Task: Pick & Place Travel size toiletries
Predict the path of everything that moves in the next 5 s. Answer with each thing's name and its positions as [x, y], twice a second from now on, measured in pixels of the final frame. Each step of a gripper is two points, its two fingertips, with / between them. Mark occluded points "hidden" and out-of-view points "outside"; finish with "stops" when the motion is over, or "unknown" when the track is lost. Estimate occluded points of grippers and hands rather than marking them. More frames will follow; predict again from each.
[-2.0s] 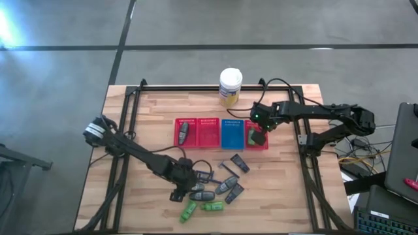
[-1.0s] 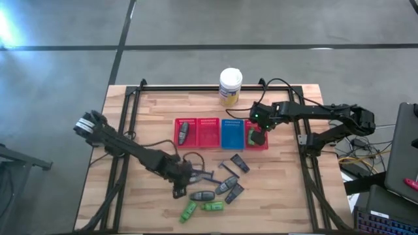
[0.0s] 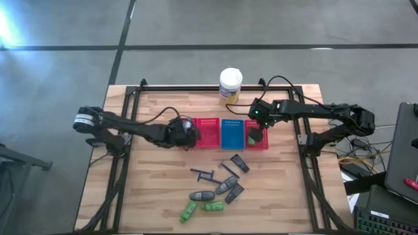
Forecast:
robot's left gripper: [187, 133]/[194, 132] [188, 136]/[196, 136] [195, 166]/[196, 176] [207, 183]/[204, 194] [209, 187]/[207, 198] [210, 190]/[207, 200] [208, 190]/[205, 200] [202, 187]/[200, 198] [187, 180]/[186, 189] [182, 176]/[183, 183] [182, 178]/[183, 185]
robot's right gripper: [250, 132]/[257, 121] [250, 132]/[257, 121] [251, 132]/[257, 121] [253, 134]/[259, 122] [254, 134]/[260, 122] [256, 135]/[261, 123] [257, 136]/[262, 124] [254, 138]/[257, 125] [253, 164]/[248, 148] [241, 187]/[233, 172] [233, 191]/[225, 178]

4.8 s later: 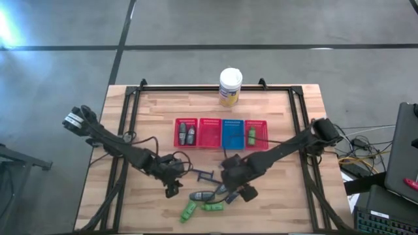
gray roll-on bottle: [226, 185] [226, 186] [226, 186] [226, 186] [226, 176] [223, 167] [221, 159] [221, 155] stops
robot's left gripper: [181, 178]/[182, 186] [182, 178]/[184, 185] [183, 176]/[184, 184] [183, 176]/[185, 184] [194, 177]/[193, 186] [211, 157]/[210, 165] [208, 153]/[206, 161] [211, 150]/[210, 158] [218, 148]/[217, 156] [222, 147]/[222, 155] [223, 147]/[223, 155]
robot's right gripper: [237, 192]/[228, 177] [235, 190]/[227, 180] [233, 189]/[228, 181] [235, 188]/[230, 180] [235, 182]/[234, 174] [230, 176]/[230, 169] [229, 164]/[229, 158] [228, 161]/[228, 155] stops

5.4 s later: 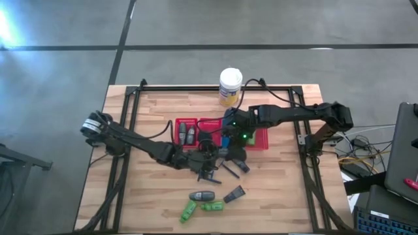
gray roll-on bottle: [219, 153] [206, 143] [195, 133] [190, 129] [188, 129] [189, 129] stops
robot's left gripper: [221, 146]/[221, 153] [206, 140]/[207, 146] [189, 129]/[194, 132] [190, 134]/[195, 135] [188, 130]/[192, 130] [187, 130]/[193, 130] [188, 131]/[195, 132] [189, 134]/[195, 135] [188, 132]/[197, 135] [193, 170]/[193, 182] [203, 187]/[202, 199]
robot's right gripper: [226, 160]/[226, 152] [231, 148]/[233, 135] [239, 118]/[248, 107] [241, 121]/[250, 109] [240, 120]/[249, 108] [240, 120]/[249, 108] [240, 120]/[249, 108] [240, 120]/[249, 108] [240, 120]/[249, 108] [243, 123]/[252, 111] [245, 128]/[254, 116]

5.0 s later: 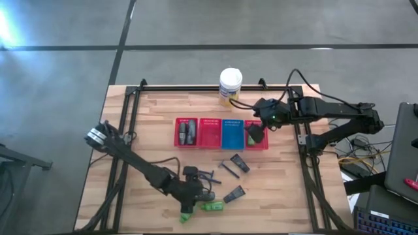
gray roll-on bottle: [202, 196] [202, 196] [202, 195] [191, 159] [182, 132] stops
dark gray tube: [240, 163] [240, 163] [240, 163] [240, 163] [240, 163] [240, 163] [240, 163] [240, 163] hidden hidden [235, 139]
robot's left gripper: [203, 187]/[202, 199] [203, 189]/[202, 203] [204, 191]/[204, 200] [184, 151]/[191, 153] [178, 125]/[185, 125] [180, 128]/[188, 129] [181, 126]/[191, 129] [183, 126]/[191, 132] [183, 130]/[191, 137] [183, 136]/[190, 144] [182, 144]/[188, 153]
robot's right gripper: [245, 128]/[254, 116] [246, 134]/[254, 122] [246, 134]/[254, 122] [246, 132]/[255, 120] [247, 132]/[256, 121] [244, 132]/[254, 120] [249, 159]/[257, 147] [246, 171]/[255, 160] [243, 171]/[250, 163] [240, 170]/[243, 167] [231, 141]/[236, 140]

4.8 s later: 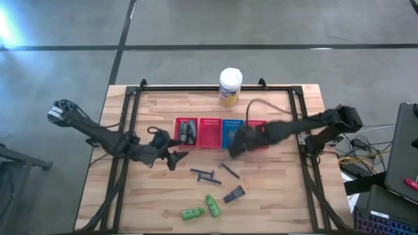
dark gray tube: [234, 194] [234, 194] hidden hidden [234, 168] [236, 149] [233, 138] [228, 139] stops
green bottle: [193, 213] [193, 213] [193, 213] [193, 213] [193, 213] [193, 213] [193, 213] [193, 213] [193, 213] [194, 213] [204, 197]
robot's left gripper: [183, 142]/[189, 151] [182, 144]/[189, 154] [183, 145]/[189, 155] [183, 146]/[190, 156] [183, 147]/[190, 156] [183, 146]/[189, 155] [182, 147]/[189, 156] [191, 187]/[191, 200] [191, 208]/[190, 223] [194, 205]/[196, 217] [201, 197]/[201, 202]
robot's right gripper: [235, 148]/[240, 146] [231, 144]/[239, 140] [243, 193]/[238, 180] [233, 206]/[227, 195] [230, 194]/[229, 189] [233, 127]/[237, 125] [226, 128]/[233, 125] [232, 154]/[236, 143] [239, 159]/[244, 147] [245, 162]/[247, 152] [246, 169]/[247, 162]

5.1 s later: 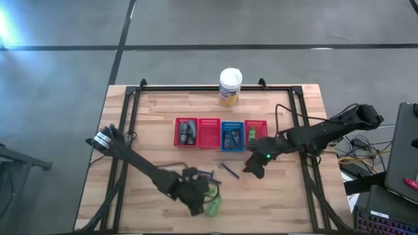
green bottle: [206, 193] [221, 163] [225, 156] [226, 155] [231, 151] [242, 145] [252, 138] [258, 136] stops
green bottle: [214, 206] [214, 206] [214, 206] [214, 206] [214, 206] [214, 205] [214, 205] [214, 205] [215, 201] [217, 193] [219, 186]
robot's left gripper: [205, 189]/[206, 195] [220, 156]/[221, 161] [227, 151]/[227, 157] [227, 151]/[228, 156] [226, 151]/[227, 156] [220, 151]/[223, 163] [206, 155]/[211, 167] [208, 183]/[206, 197] [218, 200]/[210, 210] [215, 202]/[209, 209] [218, 184]/[217, 190]
robot's right gripper: [244, 171]/[246, 165] [234, 166]/[237, 162] [229, 156]/[234, 154] [223, 156]/[227, 154] [224, 154]/[227, 154] [234, 152]/[236, 151] [258, 134]/[262, 132] [253, 137]/[262, 131] [250, 140]/[262, 129] [250, 143]/[260, 133] [252, 155]/[261, 149]

